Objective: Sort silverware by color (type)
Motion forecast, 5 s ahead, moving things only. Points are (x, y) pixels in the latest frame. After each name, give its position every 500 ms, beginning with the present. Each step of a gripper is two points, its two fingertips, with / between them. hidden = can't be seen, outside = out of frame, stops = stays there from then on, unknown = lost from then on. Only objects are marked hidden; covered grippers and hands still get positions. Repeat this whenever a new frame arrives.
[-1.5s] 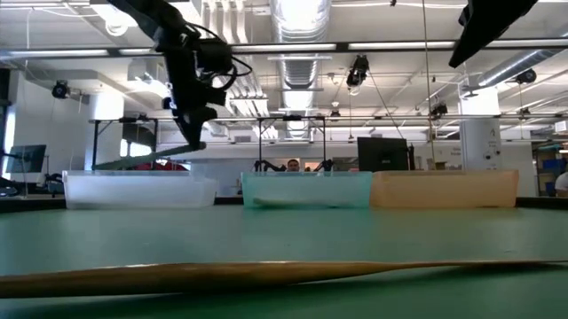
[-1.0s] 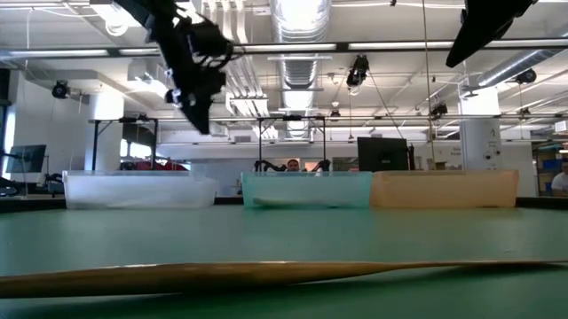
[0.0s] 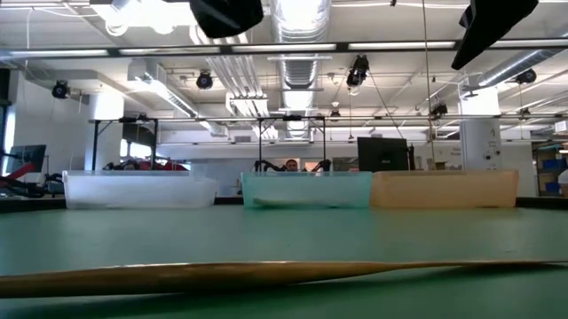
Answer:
gold knife: (284, 274) (284, 270) (284, 267) (282, 270) (280, 275) (288, 257) (290, 198) (277, 65) (309, 10) (333, 15) (360, 11)
robot's left gripper: (259, 22)/(254, 3) (286, 104)/(287, 84) (182, 257)/(152, 269) (262, 204)/(257, 208) (194, 280)/(176, 302) outside (241, 203)/(241, 203) (293, 66)/(293, 66) (313, 3)/(313, 3) (334, 16)/(334, 16) (356, 11)/(356, 11)
robot's right gripper: (458, 59)/(455, 62) (491, 54)/(487, 61) (516, 58)/(508, 65) (518, 58)/(510, 65) (519, 58)/(511, 65) (518, 59)/(511, 65) (518, 59)/(512, 65) (466, 62)/(463, 66) outside/(392, 0) outside outside

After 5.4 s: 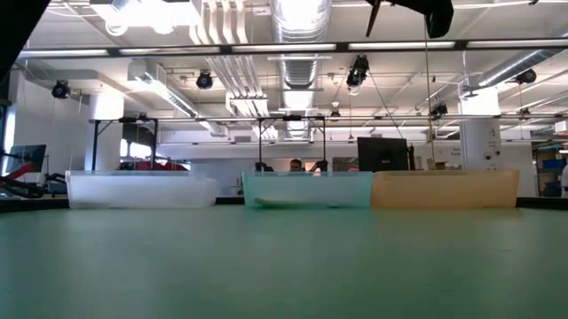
gold knife: (376, 8) (384, 11) (397, 54) (419, 139) (436, 191) (436, 191) (436, 191) (441, 198) (423, 173) (400, 150) (425, 199)
robot's left gripper: (376, 3)/(377, 3) (388, 7)/(389, 7) (387, 13)/(398, 8) (384, 15)/(404, 5) (360, 19)/(378, 11) (307, 4)/outside outside outside stops
robot's right gripper: outside outside outside (389, 34)/(389, 35) (410, 74)/(410, 75) (437, 112)/(422, 115) (448, 170)/(425, 163) (452, 215)/(431, 210) (409, 186)/(408, 186) (372, 100)/(372, 100) (422, 162)/(422, 161)

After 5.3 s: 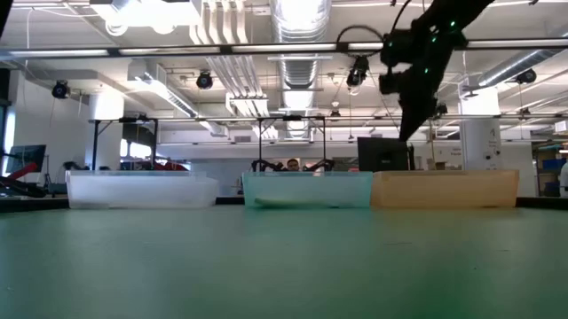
robot's left gripper: outside outside (132, 47)/(140, 42) (139, 101)/(140, 91) (144, 93)/(140, 81) (137, 114)/(131, 101) (141, 118)/(138, 108) (141, 118)/(138, 108) (141, 111)/(138, 99) (136, 74)/(132, 58) (136, 73)/(132, 56)
robot's right gripper: (402, 137)/(403, 138) (422, 48)/(420, 54) (425, 14)/(424, 22) outside (403, 34)/(403, 42) (402, 66)/(403, 73) (412, 103)/(413, 110) (413, 108)/(414, 115) (416, 97)/(417, 105) (424, 80)/(424, 88) (436, 52)/(435, 61)

